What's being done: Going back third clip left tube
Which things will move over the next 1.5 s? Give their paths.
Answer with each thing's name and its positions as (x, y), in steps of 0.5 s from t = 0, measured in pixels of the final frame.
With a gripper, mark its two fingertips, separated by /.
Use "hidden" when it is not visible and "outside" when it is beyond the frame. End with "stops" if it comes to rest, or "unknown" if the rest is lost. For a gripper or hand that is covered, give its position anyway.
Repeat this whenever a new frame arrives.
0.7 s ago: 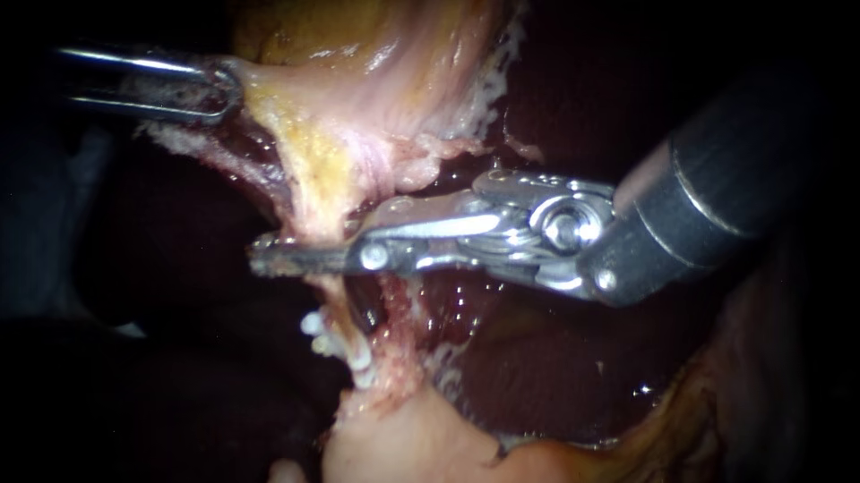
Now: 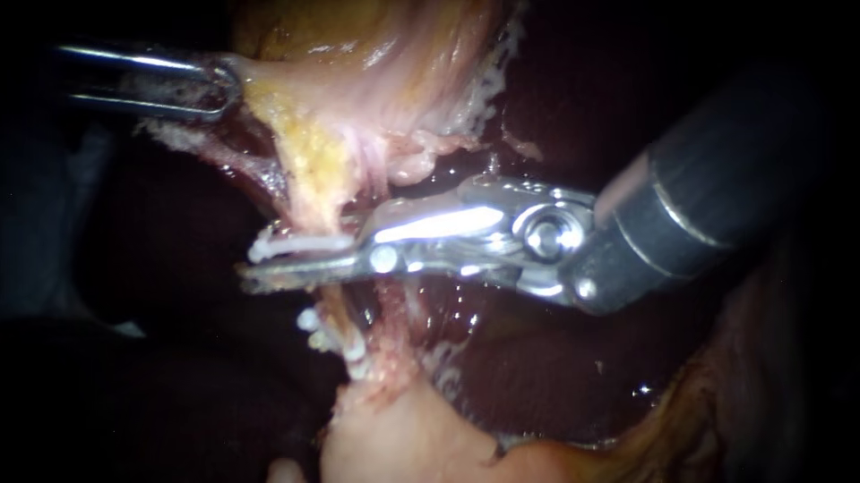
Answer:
right gripper: (263, 235)/(242, 279) (306, 217)/(289, 284) (408, 226)/(406, 313) (496, 235)/(494, 323)

